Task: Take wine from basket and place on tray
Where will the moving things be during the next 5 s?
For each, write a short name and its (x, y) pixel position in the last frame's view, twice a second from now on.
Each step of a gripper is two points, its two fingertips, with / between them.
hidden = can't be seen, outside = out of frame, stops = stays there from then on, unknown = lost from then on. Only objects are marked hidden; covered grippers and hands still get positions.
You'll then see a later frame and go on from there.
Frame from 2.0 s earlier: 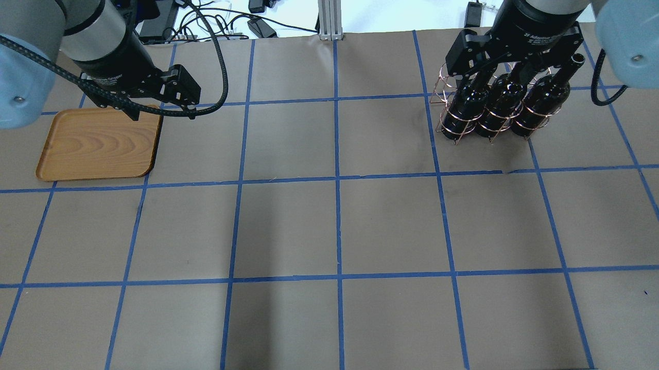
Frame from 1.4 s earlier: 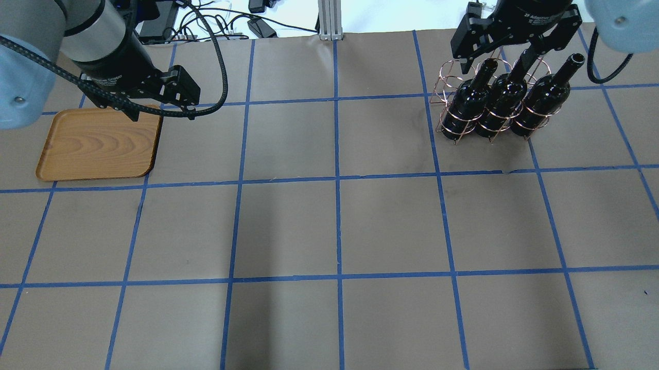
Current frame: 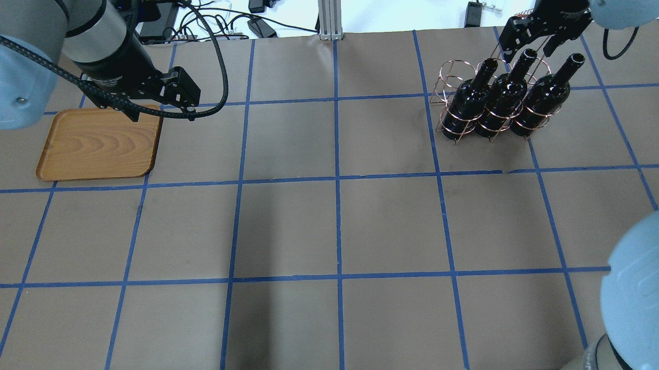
dark wine bottle: (505, 98) (505, 97) (509, 89) (525, 75) (489, 110) (408, 146) (348, 161) (334, 164) (328, 168) (325, 186) (323, 191)
robot's left gripper: (139, 117)/(191, 116) (137, 117)/(189, 115) (136, 117)/(188, 115) (134, 116)/(186, 114) (119, 112)/(171, 109) (70, 102)/(122, 102) (40, 104)/(91, 105) stops
robot's right gripper: (509, 57)/(547, 51) (514, 67)/(536, 64) (522, 57)/(537, 55) (549, 25)/(567, 23) (505, 70)/(525, 69) (406, 113)/(425, 114) (341, 134)/(358, 136) (321, 137)/(337, 139) (321, 142)/(337, 144) (316, 163)/(332, 164) (315, 166)/(331, 167)

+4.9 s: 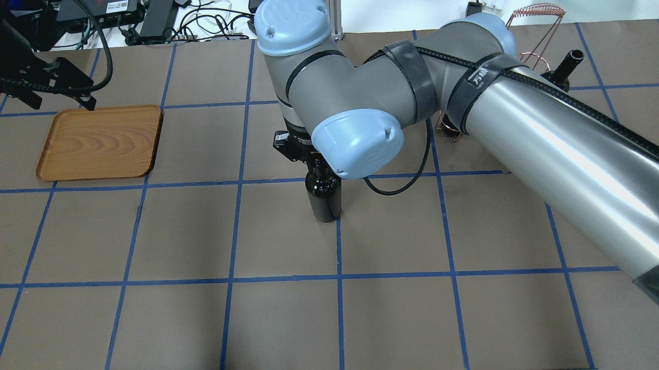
dark wine bottle: (323, 191) (323, 191) (323, 191) (323, 191) (323, 191) (323, 191) (323, 191) (323, 191) (323, 191) (325, 191) (318, 175)
robot's left gripper: (40, 105)/(91, 106) (45, 105)/(95, 106) (67, 103)/(118, 104) (116, 104)/(167, 104) (202, 115)/(254, 114) (265, 135)/(317, 134) (292, 150)/(340, 152) (297, 165)/(341, 168) (301, 170)/(338, 172) (309, 172)/(331, 173) (310, 165)/(326, 166)
robot's right gripper: (315, 166)/(332, 167) (311, 166)/(337, 167) (305, 150)/(354, 151) (369, 117)/(425, 120) (453, 100)/(513, 98) (462, 99)/(523, 97) stops

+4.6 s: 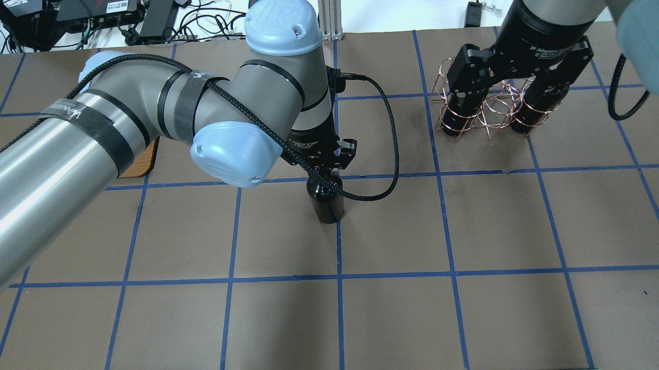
dark wine bottle: (325, 191) (315, 169) (253, 125) (156, 108) (120, 110) (89, 114) (80, 116) stops
robot's left gripper: (312, 172)/(328, 173) (304, 155)/(321, 156) (230, 103)/(246, 103) (116, 79)/(131, 79) (54, 78)/(69, 78) (35, 84)/(50, 84) (38, 89)/(53, 89) (36, 92)/(51, 92) (26, 91)/(49, 89) outside/(45, 80) (44, 79)/(95, 76)

